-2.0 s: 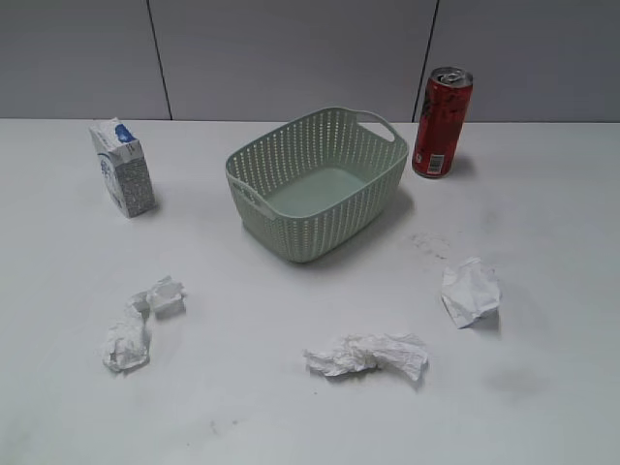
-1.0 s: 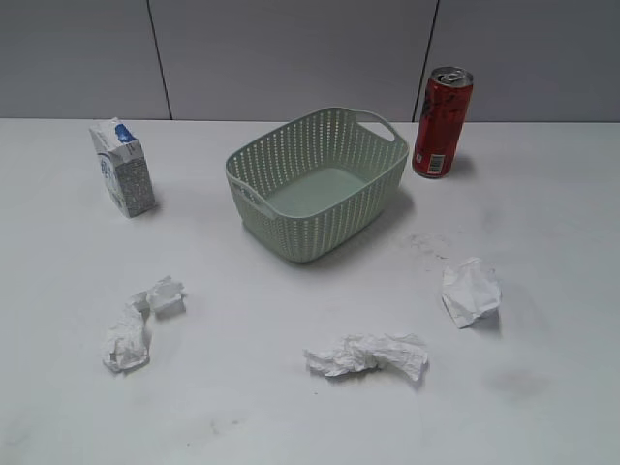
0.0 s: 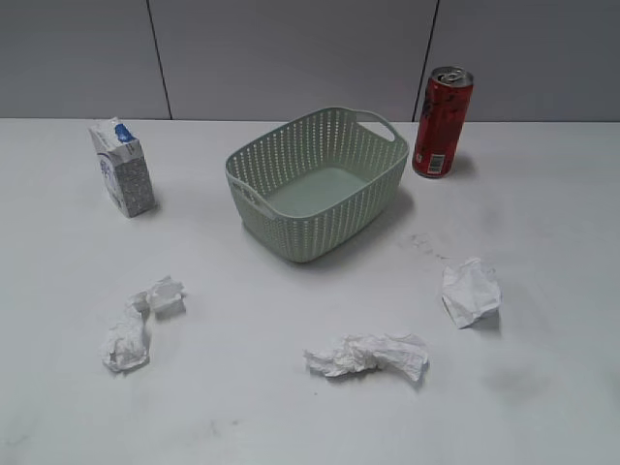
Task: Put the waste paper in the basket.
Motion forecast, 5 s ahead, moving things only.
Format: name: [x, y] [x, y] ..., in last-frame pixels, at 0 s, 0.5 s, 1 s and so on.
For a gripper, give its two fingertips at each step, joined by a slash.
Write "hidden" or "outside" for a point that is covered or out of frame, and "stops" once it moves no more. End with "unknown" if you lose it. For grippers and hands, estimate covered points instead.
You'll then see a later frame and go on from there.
crumpled white paper wad: [471, 293] [471, 293] [471, 293] [472, 293] [474, 294] [476, 289] [447, 235] [371, 124] [312, 52] [298, 192] [299, 192]
robot's right gripper: outside [508, 242]/[565, 233] [459, 293]/[509, 283] [451, 286]/[492, 278] [452, 298]/[487, 291] [471, 299]/[471, 299] [459, 250]/[459, 250] [359, 127]/[359, 127] [308, 61]/[308, 61] [292, 149]/[327, 124] [296, 170]/[334, 143]

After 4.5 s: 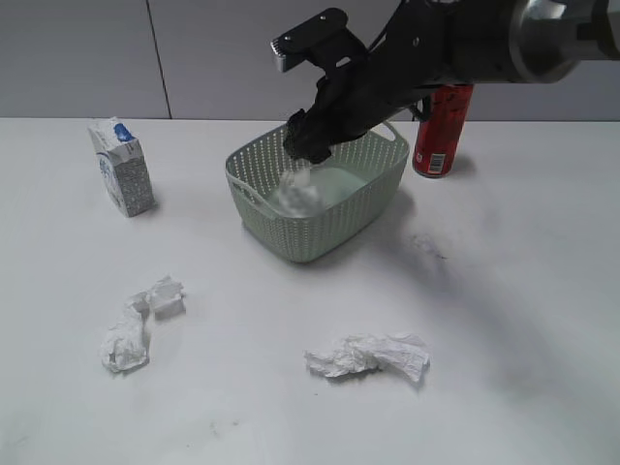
robot's right gripper: [293, 148]/[325, 125] [296, 168]/[333, 142] [374, 145]/[418, 120] [531, 166]/[587, 158] [577, 160]/outside outside outside outside outside outside outside

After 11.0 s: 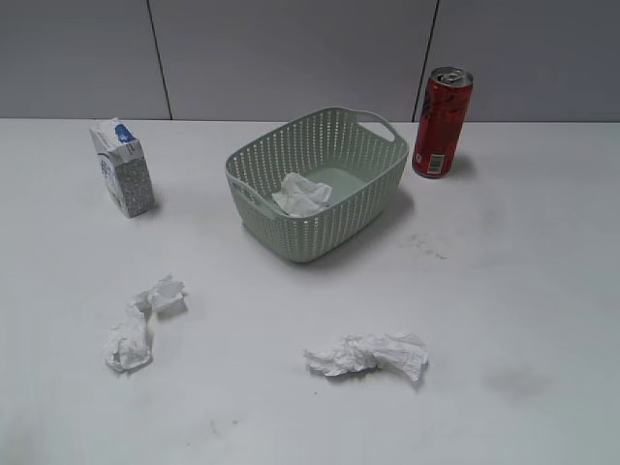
long twisted white paper: [139, 323] [139, 323] [139, 323] [139, 323] [139, 323] [139, 323] [139, 323] [140, 306] [141, 225] [154, 117] [264, 35]
robot's left gripper: outside outside outside outside outside/[24, 233] [96, 252]/[141, 279] [127, 294]/[165, 322] [137, 310]/[166, 331] [140, 293]/[142, 295] [165, 110]/[165, 111] outside

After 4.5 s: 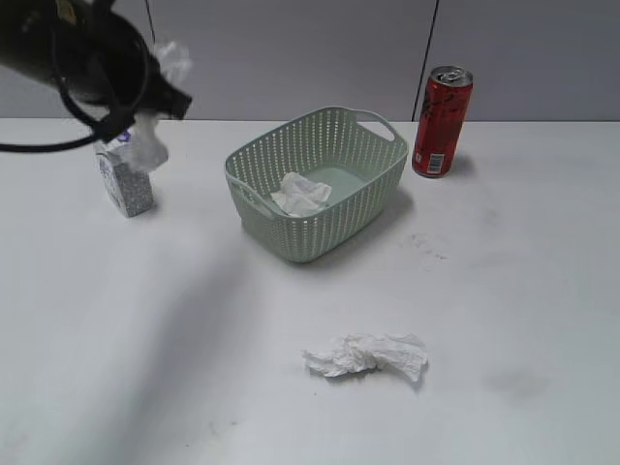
long twisted white paper: [156, 108] [269, 32] [308, 85] [279, 170] [271, 194] stops
robot's left gripper: [168, 100]/[168, 100] outside [309, 74]/[317, 79] [282, 82]/[330, 109] [195, 39]/[248, 65] outside/[19, 93] outside outside outside stops
robot's right gripper: outside outside outside outside outside outside outside [586, 163]/outside [418, 253]/[465, 228] [368, 362]/[400, 315] [334, 391]/[357, 338]

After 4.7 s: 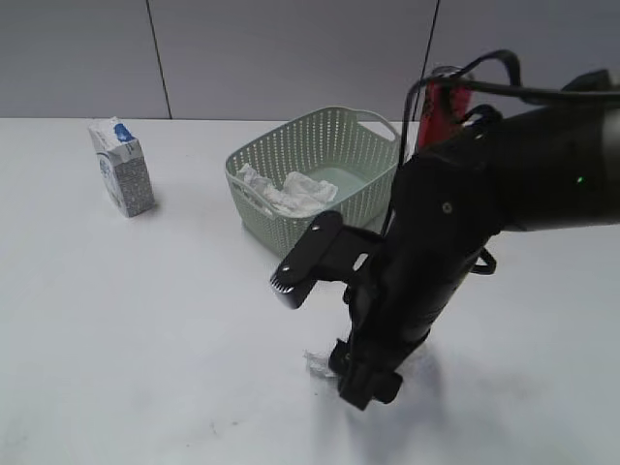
wide wrinkled white paper: [367, 356] [355, 347] [313, 311] [240, 157] [290, 121] [332, 151] [343, 175] stops
robot's right gripper: [349, 388]/[375, 334] [334, 376]/[349, 342] [288, 325]/[288, 325] [192, 128]/[192, 127] [250, 117]/[250, 117] [293, 170]/[312, 123] [286, 129]/[314, 82] [405, 23]/outside [580, 75]/outside [575, 153]/outside [609, 254]/outside

